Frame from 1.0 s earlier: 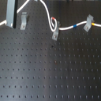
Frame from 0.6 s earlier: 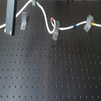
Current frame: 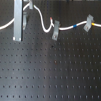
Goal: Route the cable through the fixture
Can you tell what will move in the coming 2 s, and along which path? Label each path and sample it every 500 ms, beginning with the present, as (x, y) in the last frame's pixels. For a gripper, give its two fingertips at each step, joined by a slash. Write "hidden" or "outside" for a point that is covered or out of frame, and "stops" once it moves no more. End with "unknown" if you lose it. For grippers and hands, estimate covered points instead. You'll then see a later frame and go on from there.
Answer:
white cable with colored bands: (51, 24) (49, 19) (49, 19) (49, 21) (50, 23)
robot gripper: (31, 9)/(32, 6) (27, 8)/(27, 6) (22, 8)/(22, 6) (19, 12)/(19, 10) (17, 18)/(17, 16)

